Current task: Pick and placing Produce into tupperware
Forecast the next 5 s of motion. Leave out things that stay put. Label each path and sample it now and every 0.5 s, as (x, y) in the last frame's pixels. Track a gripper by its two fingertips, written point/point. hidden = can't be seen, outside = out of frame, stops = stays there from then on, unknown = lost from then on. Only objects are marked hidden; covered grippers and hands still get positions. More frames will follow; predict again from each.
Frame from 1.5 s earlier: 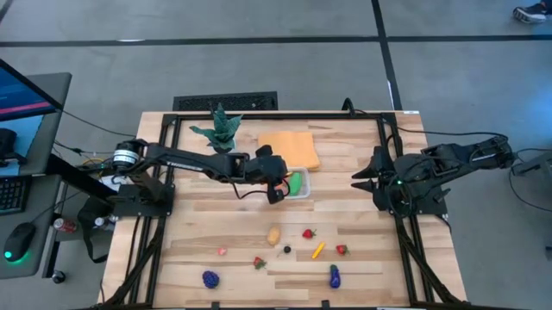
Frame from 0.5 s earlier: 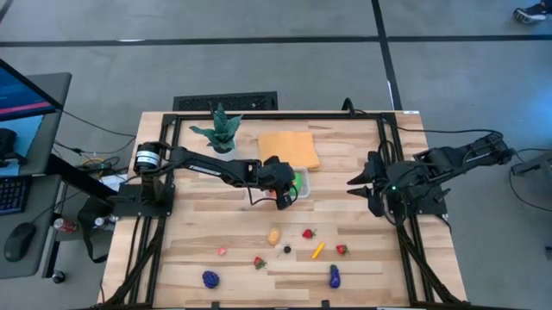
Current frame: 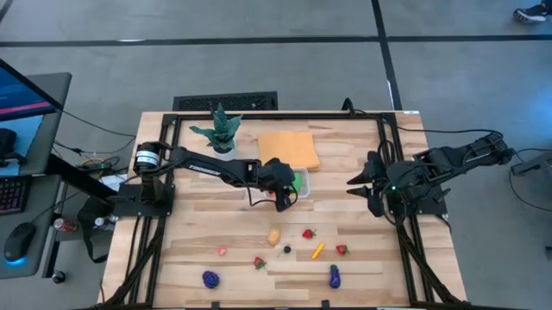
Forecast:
robot's left gripper: (292, 186)/(294, 192) (274, 193)/(275, 201) (248, 189)/(248, 197) (232, 175)/(232, 183) (230, 171)/(230, 180) stops
robot's right gripper: (347, 191)/(347, 184) (354, 210)/(352, 202) (352, 236)/(350, 229) (346, 254)/(346, 240) (343, 259)/(345, 244) (341, 258)/(345, 244) (337, 254)/(342, 241) (339, 252)/(344, 239) (341, 250)/(345, 238) stops

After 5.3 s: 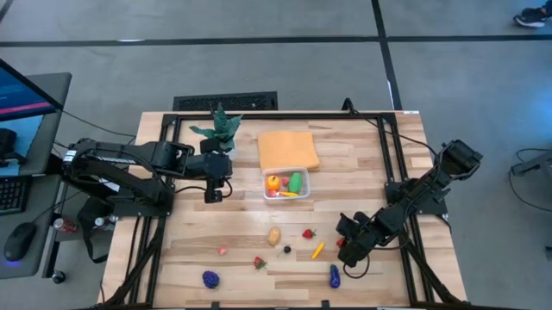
red toy strawberry: (342, 243) (337, 239) (332, 235) (323, 214) (314, 192) (305, 179) (294, 178) (288, 178) stops
robot's left gripper: (230, 168)/(230, 177) (230, 168)/(230, 177) (230, 168)/(230, 177) (230, 168)/(230, 177) (230, 168)/(230, 176) (231, 166)/(232, 175) (231, 165)/(233, 173) (231, 164)/(233, 173) (231, 163)/(233, 172) (231, 167)/(232, 176) (234, 187)/(235, 195)
robot's right gripper: (340, 247)/(343, 240) (334, 246)/(337, 240) (328, 241)/(332, 234) (320, 217)/(324, 211) (309, 193)/(313, 186) (301, 181)/(305, 174) (290, 182)/(293, 176) (282, 178)/(285, 172) (282, 174)/(287, 167) (293, 181)/(297, 171) (323, 188)/(324, 180)

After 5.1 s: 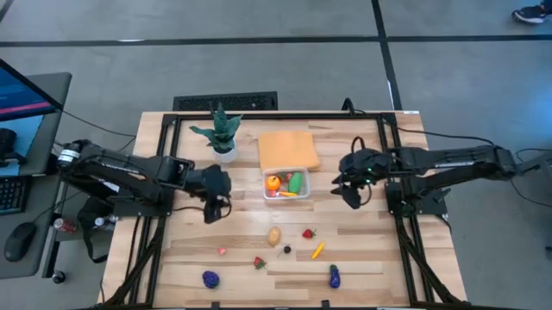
small pink toy fruit: (222, 251) (222, 251) (222, 251) (222, 251) (222, 251) (222, 251) (222, 251) (224, 250) (227, 247) (229, 243) (232, 238)
robot's left gripper: (230, 198)/(231, 206) (223, 223)/(222, 232) (219, 239)/(219, 247) (213, 240)/(215, 248) (211, 243)/(212, 251) (212, 242)/(212, 250) (216, 247)/(216, 255) (220, 247)/(221, 255) (226, 243)/(227, 251) (229, 239)/(230, 247) (232, 236)/(233, 243)
robot's right gripper: (331, 192)/(332, 184) (340, 196)/(340, 189) (341, 199)/(341, 192) (340, 198)/(340, 192) (338, 194)/(339, 189) stops

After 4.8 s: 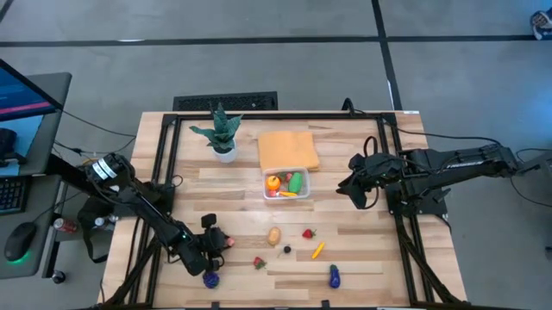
small pink toy fruit: (230, 242) (235, 233) (239, 224) (247, 203) (255, 182) (260, 171) (269, 172) (281, 178) (284, 183) stops
robot's left gripper: (230, 238)/(231, 246) (234, 234)/(234, 239) (236, 226)/(238, 231) (248, 202)/(250, 206) (254, 178)/(257, 183) (261, 171)/(263, 176) (269, 170)/(271, 175) (281, 179)/(283, 183) (285, 178)/(287, 182) (285, 179)/(288, 185) (283, 178)/(286, 187)
robot's right gripper: (336, 191)/(338, 186) (336, 191)/(338, 186) (337, 195)/(338, 190) (340, 203)/(340, 197) (335, 200)/(336, 193) (332, 197)/(333, 190) (325, 200)/(326, 193) (319, 202)/(320, 195) (319, 203)/(320, 196) (320, 204)/(320, 197) (333, 221)/(333, 214)

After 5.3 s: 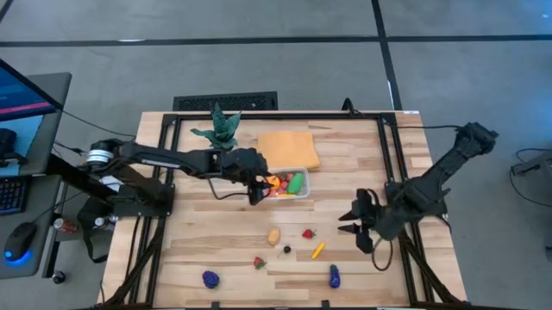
robot's left gripper: (271, 176)/(273, 185) (252, 173)/(253, 184) (243, 173)/(243, 184) (242, 168)/(242, 179) (237, 175)/(237, 184) stops
robot's right gripper: (338, 227)/(339, 220) (334, 247)/(335, 241) (333, 274)/(334, 271) (331, 282)/(335, 280) (320, 279)/(332, 275) (315, 275)/(326, 271) (330, 275)/(344, 273) (329, 279)/(342, 277) (329, 281)/(342, 279) (327, 283)/(340, 282) (330, 283)/(337, 282)

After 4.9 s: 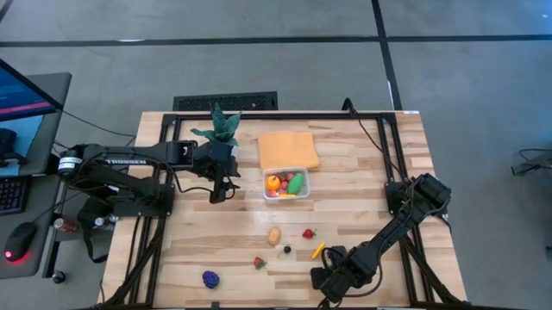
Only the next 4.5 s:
purple toy eggplant: hidden hidden hidden (316, 263) (309, 248) (301, 230) (294, 215) hidden hidden hidden
robot's right gripper: (329, 283)/(338, 282) (329, 281)/(336, 281) (324, 276)/(331, 275) (314, 273)/(320, 272) (302, 265)/(308, 263) (294, 246)/(299, 244) (292, 212)/(299, 209) (294, 188)/(301, 186) (289, 181)/(296, 178) (284, 186)/(290, 183)

